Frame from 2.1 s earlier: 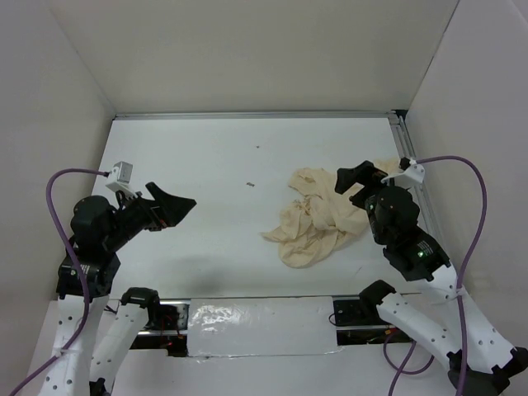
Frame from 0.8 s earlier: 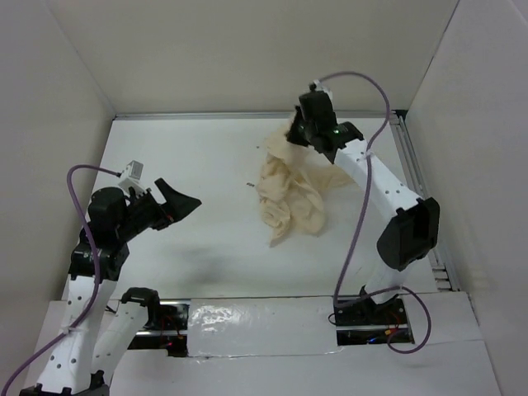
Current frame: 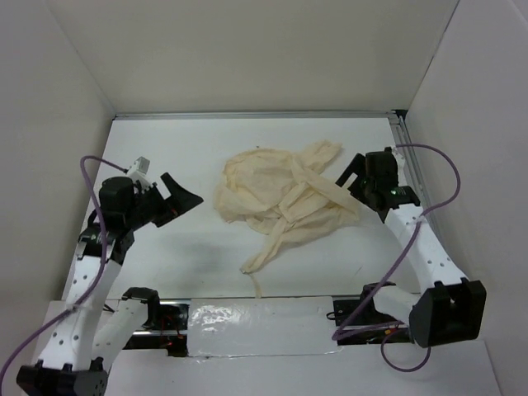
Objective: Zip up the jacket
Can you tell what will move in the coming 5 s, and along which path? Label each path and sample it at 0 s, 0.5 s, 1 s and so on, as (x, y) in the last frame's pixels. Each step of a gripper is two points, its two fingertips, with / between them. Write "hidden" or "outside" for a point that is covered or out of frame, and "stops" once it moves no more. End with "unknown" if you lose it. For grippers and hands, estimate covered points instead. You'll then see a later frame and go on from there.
cream zip-up jacket: (283, 196) (283, 196) (282, 193) (285, 191) (290, 208) (263, 208) (243, 208) (250, 197) (265, 173) stops
robot's left gripper: (183, 209)/(201, 198) (213, 221)/(232, 213) (238, 194)/(238, 194) (193, 155)/(193, 155) (154, 105)/(154, 105) (193, 113)/(212, 103) (197, 170)/(217, 162) (216, 215)/(234, 206) (241, 166)/(258, 158) (229, 165)/(248, 159) (201, 216)/(220, 208)
robot's right gripper: (340, 181)/(363, 197) (318, 206)/(343, 216) (305, 184)/(305, 184) (378, 119)/(378, 119) (461, 51)/(461, 51) (355, 99)/(364, 105) (317, 135)/(341, 147) (284, 210)/(306, 219) (312, 176)/(331, 191) (295, 176)/(318, 182) (291, 207)/(306, 208)

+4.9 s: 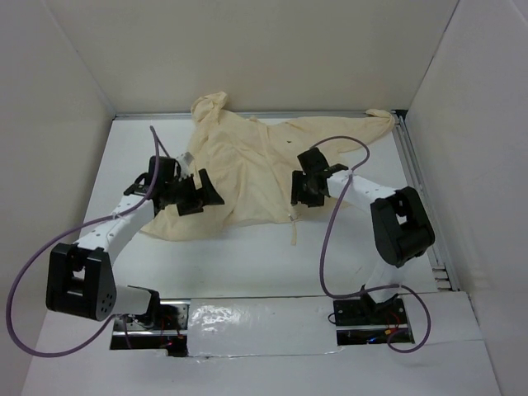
robot's left gripper: (203, 208)/(223, 201) (203, 215)/(222, 206) (222, 213)/(239, 211) (254, 215)/(265, 223) (276, 210)/(283, 224) (281, 225)/(281, 225) (290, 238)/(290, 238) (281, 263)/(289, 274) (211, 221)/(233, 213) (139, 225)/(152, 201) (144, 226)/(145, 222)
robot's right gripper: (293, 204)/(308, 205) (292, 211)/(292, 211) (282, 206)/(282, 206) (277, 194)/(277, 194) (276, 195)/(276, 195) (287, 182)/(287, 182) (287, 186)/(287, 186) (295, 221)/(295, 221) (300, 231)/(300, 231) (307, 226)/(307, 226) (308, 227)/(308, 227)

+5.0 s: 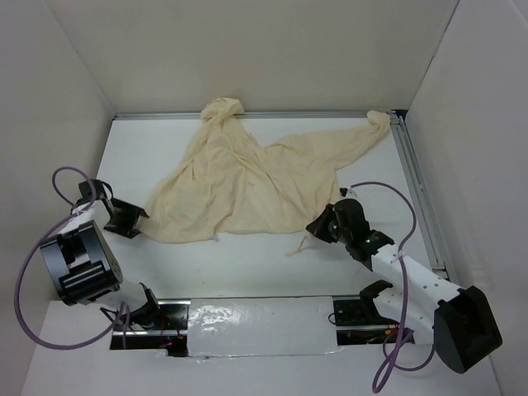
cream zip-up jacket: (258, 178) (266, 176) (273, 180) (280, 185) (283, 186) (283, 185) (283, 184) (282, 184) (281, 184) stops
robot's left gripper: (141, 229)/(146, 217) (191, 196)/(191, 196) (254, 263)/(273, 272) (231, 243)/(256, 245) (218, 228)/(239, 221) (230, 216)/(230, 216) (229, 214)/(229, 214) (222, 213)/(222, 213) (211, 213)/(211, 213) (198, 193)/(217, 184) (192, 208)/(211, 200)
robot's right gripper: (308, 227)/(308, 227) (312, 223)/(312, 223) (323, 222)/(323, 222) (321, 222)/(321, 222) (309, 226)/(329, 233) (249, 207)/(263, 205) (238, 208)/(245, 206) (261, 201)/(261, 201) (282, 196)/(297, 198) (257, 231)/(272, 228) (251, 235)/(266, 232)

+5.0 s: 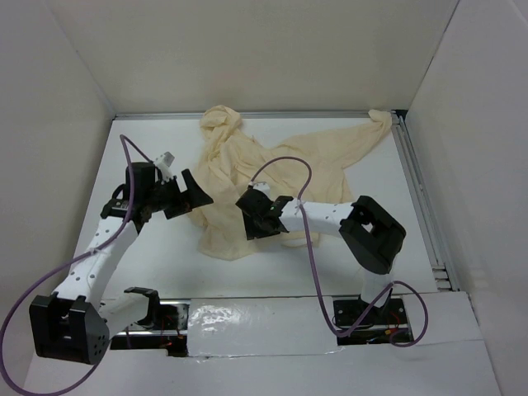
cream zip-up jacket: (278, 182) (278, 182) (278, 185) (278, 192) stops
robot's left gripper: (192, 208)/(211, 200) (193, 211)/(213, 202) (201, 210)/(221, 203) (225, 238)/(247, 235) (250, 265)/(276, 267) (253, 277)/(279, 279) (262, 280)/(262, 280) (282, 274)/(282, 274) (263, 276)/(287, 279) (233, 271)/(256, 267) (221, 264)/(243, 256)
robot's right gripper: (251, 235)/(266, 232) (260, 239)/(261, 238) (261, 251)/(261, 251) (256, 264)/(282, 262) (303, 227)/(327, 239) (318, 226)/(342, 240) (319, 230)/(343, 244) (308, 230)/(331, 239) (301, 237)/(325, 244) (267, 256)/(290, 255) (242, 264)/(265, 261)

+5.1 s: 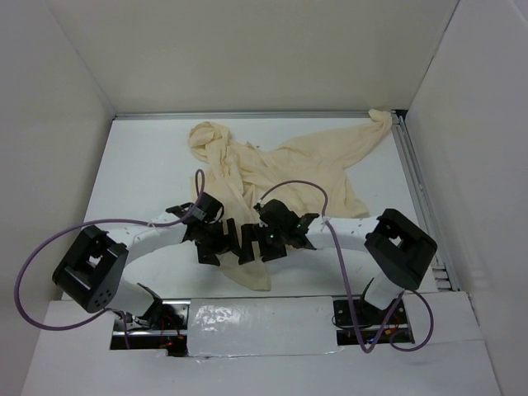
cream zip-up jacket: (279, 193) (277, 191) (280, 175) stops
robot's left gripper: (219, 263)/(241, 255) (210, 254)/(230, 244) (216, 228)/(235, 218) (208, 236)/(227, 225) (203, 236)/(222, 225) (200, 227)/(221, 216) (238, 235)/(261, 231) (245, 245)/(266, 243) (250, 248)/(263, 247) (250, 246)/(269, 245) (245, 245)/(264, 244)
robot's right gripper: (240, 261)/(262, 259) (241, 235)/(264, 236) (258, 196)/(281, 201) (234, 211)/(259, 210) (226, 226)/(249, 225) (229, 228)/(251, 227) (296, 198)/(319, 209) (310, 207)/(332, 220) (310, 210)/(333, 223) stops

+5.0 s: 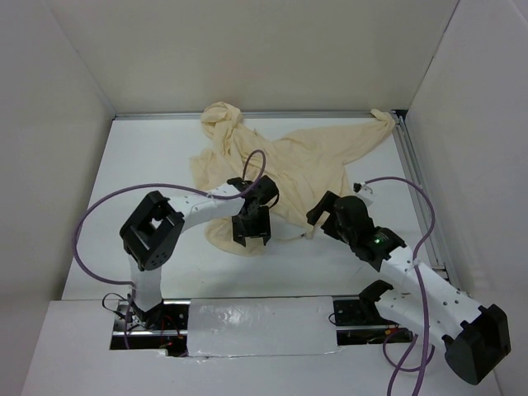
cream zip-up jacket: (276, 176) (276, 176) (277, 176) (277, 176) (277, 176) (277, 176) (278, 176) (287, 180) (290, 186) stops
robot's left gripper: (245, 245)/(264, 243) (248, 248)/(261, 247) (264, 249)/(264, 249) (266, 249)/(266, 249) (266, 249)/(266, 249) (266, 248)/(266, 248) (261, 244)/(261, 244) (272, 201)/(272, 201) (277, 204)/(277, 204) stops
robot's right gripper: (309, 213)/(332, 226) (310, 214)/(333, 227) (314, 222)/(337, 235) (306, 234)/(323, 239) (305, 229)/(316, 232) (304, 228)/(312, 230) (305, 224)/(305, 224) (304, 190)/(304, 190) (291, 200)/(291, 200) (288, 207)/(288, 207) (288, 211)/(288, 211)

